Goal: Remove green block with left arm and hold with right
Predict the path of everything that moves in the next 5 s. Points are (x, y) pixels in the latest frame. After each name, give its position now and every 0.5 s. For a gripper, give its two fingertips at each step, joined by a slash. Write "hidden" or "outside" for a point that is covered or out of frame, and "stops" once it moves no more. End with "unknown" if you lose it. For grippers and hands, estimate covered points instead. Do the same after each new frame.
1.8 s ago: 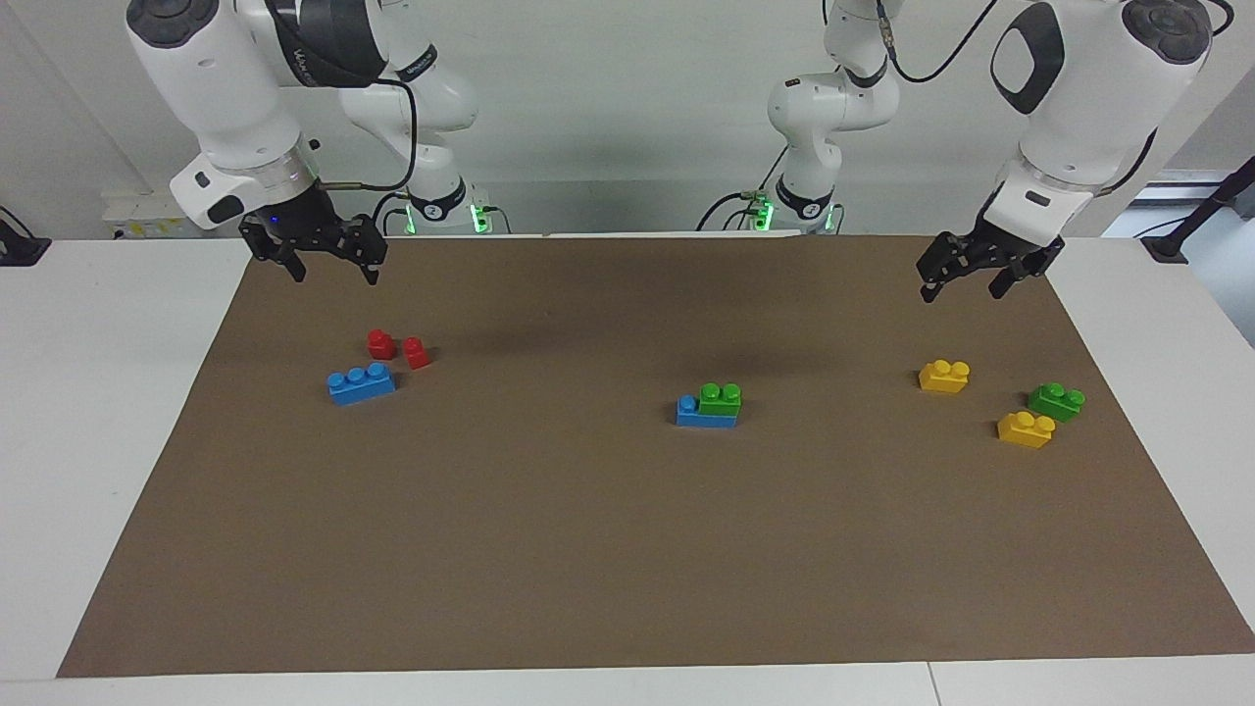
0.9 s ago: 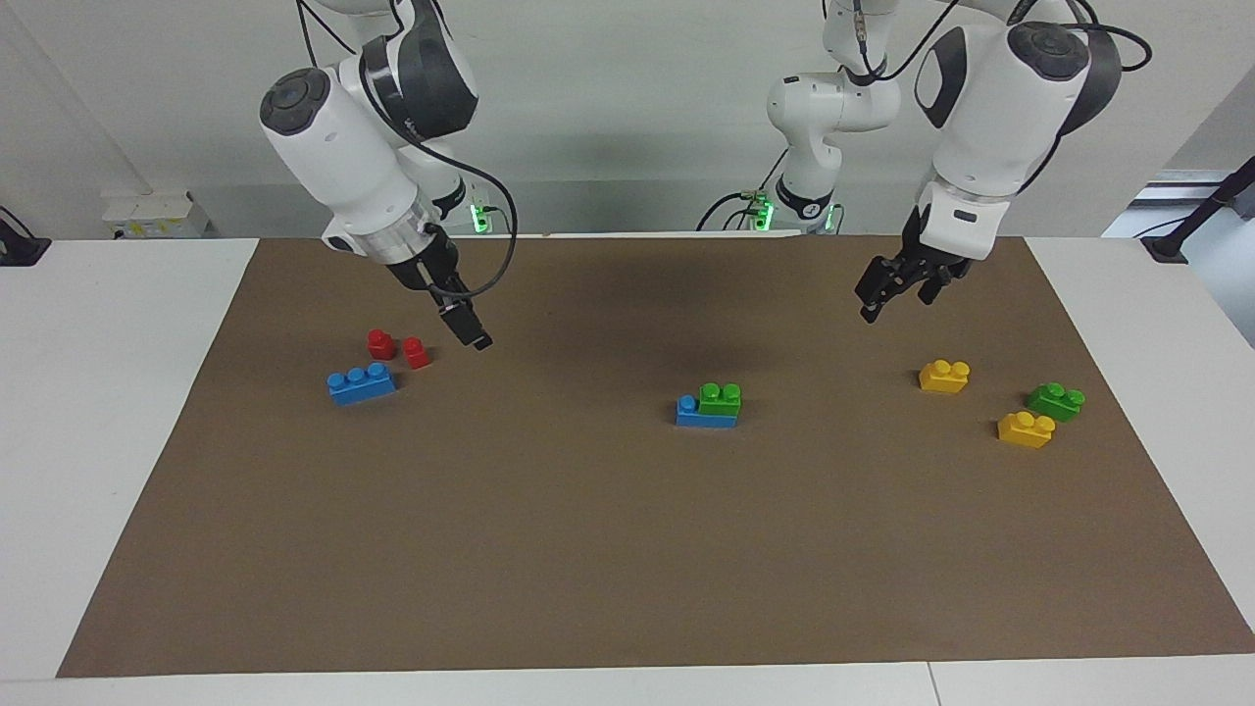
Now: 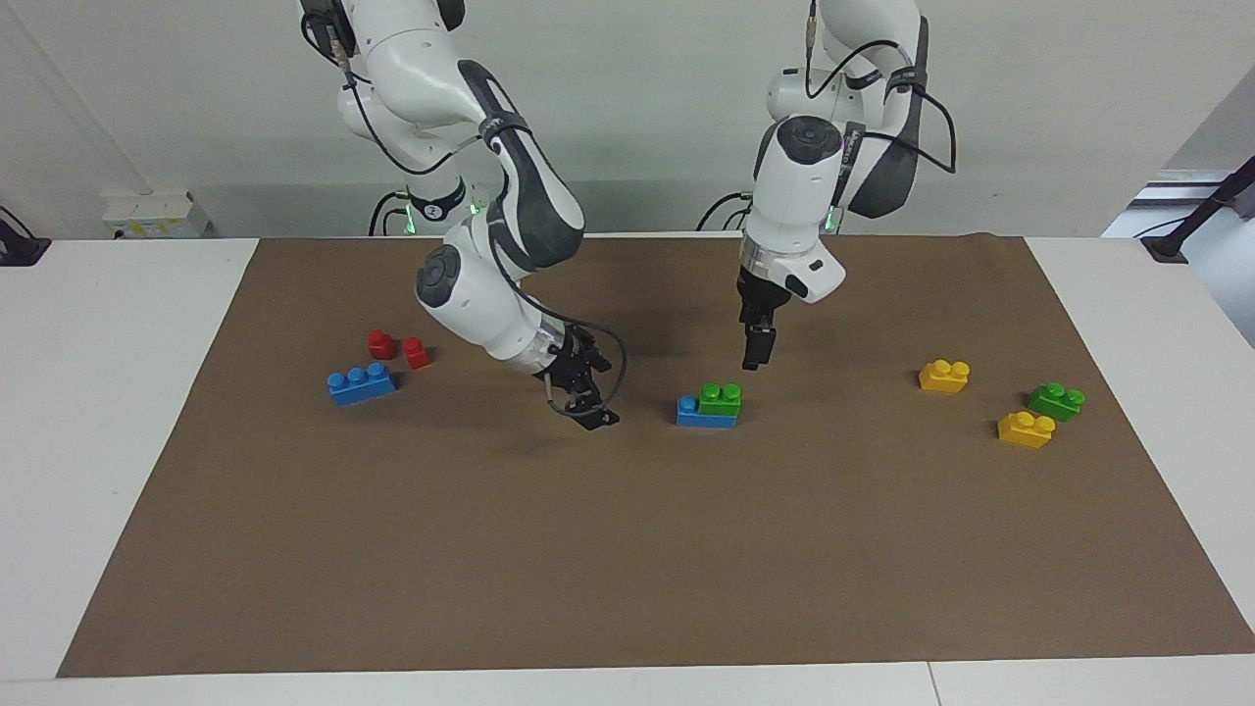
green block: (720, 398) (720, 398) (720, 398) (720, 398) (720, 398) (720, 398) (720, 393) (718, 393) (716, 396) (741, 390) (799, 384)
long blue block: (706, 412) (706, 412) (706, 412) (706, 412) (706, 412) (706, 412) (706, 407) (706, 407) (706, 410) (700, 411) (665, 422)
robot's left gripper: (753, 368)/(749, 325) (750, 403)/(734, 361) (746, 421)/(731, 379) (744, 424)/(729, 382) (744, 424)/(729, 382) (742, 425)/(727, 383) (740, 424)/(725, 383) (738, 422)/(730, 392) (733, 414)/(729, 399) (747, 402)/(743, 386) (819, 403)/(815, 386)
robot's right gripper: (606, 371)/(613, 419) (642, 380)/(647, 427) (664, 381)/(668, 425) (673, 384)/(677, 427) (678, 387)/(681, 427) (680, 392)/(683, 424) (683, 401)/(685, 417) (682, 403)/(683, 419) (679, 408)/(681, 423) (680, 407)/(682, 423) (642, 419)/(643, 436)

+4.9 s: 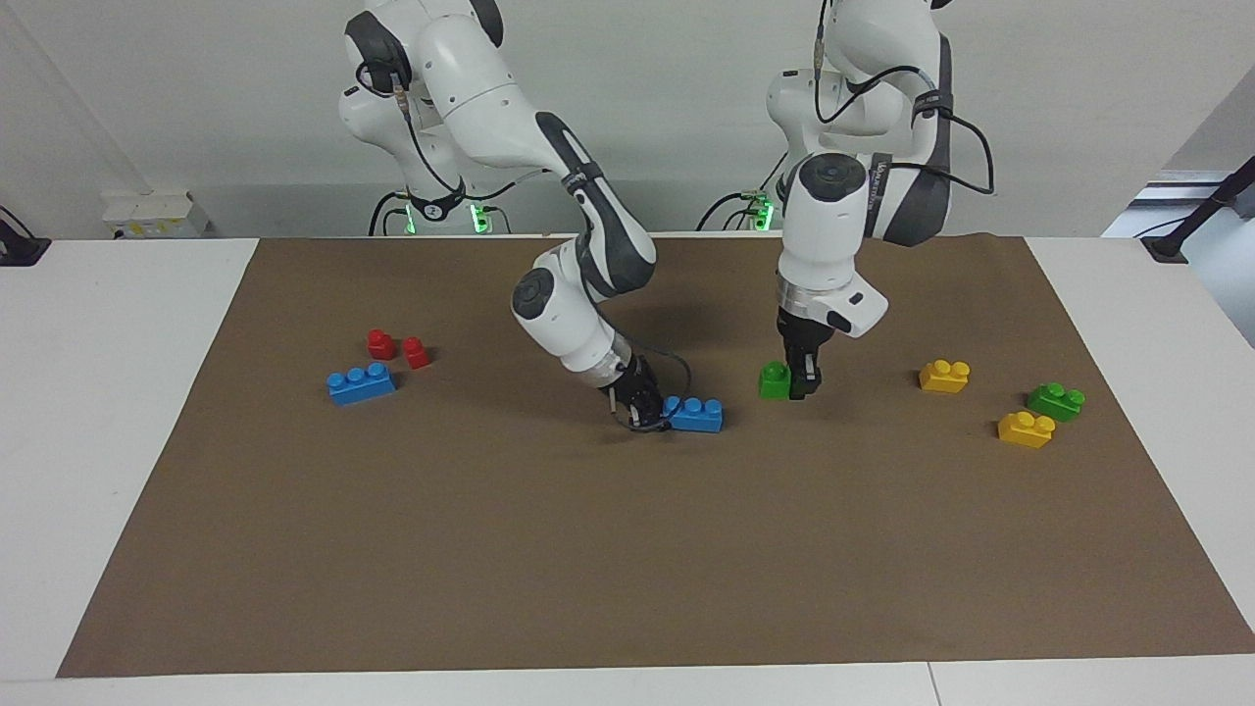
green block: (778, 380) (871, 388) (913, 404) (938, 433) (947, 459) (950, 467) stops
long blue block: (692, 414) (523, 441) (455, 440) (419, 436) stops
robot's left gripper: (799, 399)/(795, 382) (891, 410)/(889, 393) (939, 423)/(940, 407) (953, 457)/(955, 441) (967, 481)/(970, 464) (963, 492)/(968, 467) (970, 492)/(979, 449) (977, 436)/(1000, 396) (975, 364)/(1023, 337) (966, 291)/(1024, 275) (971, 265)/(1031, 253)
robot's right gripper: (666, 412)/(667, 428) (502, 441)/(503, 459) (414, 442)/(414, 460) (392, 435)/(391, 453) (394, 430)/(393, 454) (379, 408)/(381, 454) (318, 341)/(366, 360) (312, 279)/(380, 279) (307, 260)/(375, 261) (303, 271)/(370, 273) (301, 271)/(369, 273)

